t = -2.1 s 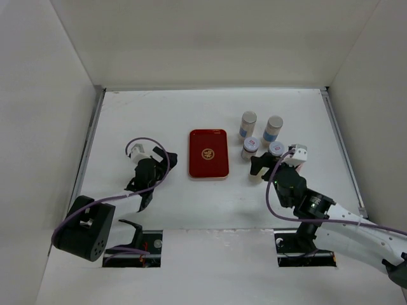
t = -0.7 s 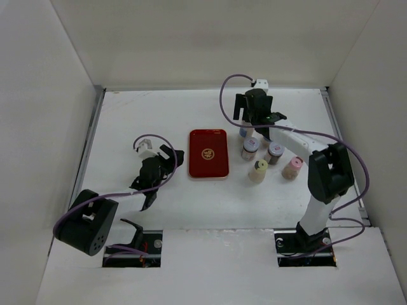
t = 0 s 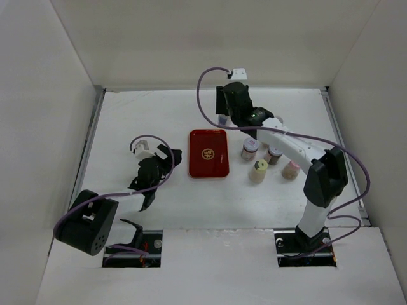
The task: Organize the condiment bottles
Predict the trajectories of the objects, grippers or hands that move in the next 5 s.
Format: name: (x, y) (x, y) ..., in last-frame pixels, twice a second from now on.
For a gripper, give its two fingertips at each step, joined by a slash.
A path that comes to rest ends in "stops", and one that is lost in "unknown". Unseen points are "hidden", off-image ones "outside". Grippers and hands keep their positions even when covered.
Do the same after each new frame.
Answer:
tall blue-label shaker with silver cap: (224, 112) (200, 126) (198, 129) stops
short jar with white lid: (250, 148) (250, 148) (250, 148) (250, 148) (250, 148) (250, 148) (242, 147) (207, 146) (198, 147) stops
robot's right gripper: (220, 102)/(235, 102) (193, 115)/(207, 113) (192, 118)/(205, 116) (194, 117)/(213, 114) (242, 135)/(263, 136) (244, 144)/(263, 144) (240, 138)/(255, 137) (199, 142)/(213, 140) (190, 142)/(207, 140) (203, 137)/(223, 136) (255, 156)/(275, 160)

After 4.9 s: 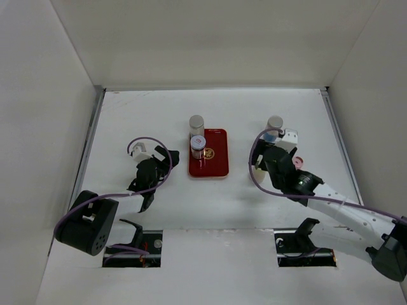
yellow-capped bottle: (258, 172) (256, 170) (232, 165) (199, 163) stops
pink-capped bottle: (292, 168) (292, 168) (292, 168) (292, 168) hidden (292, 168) (292, 168) (273, 164) (223, 140) (217, 130) (218, 131)
robot's right gripper: (252, 151)/(273, 155) (254, 162)/(266, 163) (225, 150)/(237, 150) (191, 158)/(203, 156) (195, 154)/(214, 151) (295, 144)/(313, 156) (290, 159)/(302, 165) (268, 160)/(280, 163) (217, 130)/(229, 130) (213, 124)/(223, 124) (211, 122)/(228, 122)

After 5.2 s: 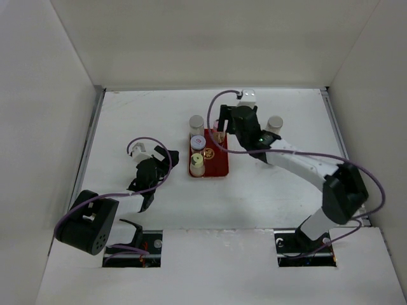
short dark jar with white lid: hidden (273, 152) (263, 152) (247, 152) (217, 145) stops
tall white shaker with blue label: (272, 131) (272, 131) (272, 131) (272, 131) (272, 131) (272, 131) (272, 131) (271, 132) (267, 135) (226, 157) (222, 160)
robot's right gripper: (221, 119)/(240, 119) (271, 143)/(292, 149) (266, 144)/(282, 149) (238, 139)/(253, 141) (210, 139)/(224, 138) (209, 136)/(227, 135) (231, 117)/(251, 119) (266, 122)/(286, 126) (265, 126)/(280, 128) (222, 150)/(236, 147) (210, 153)/(231, 149)

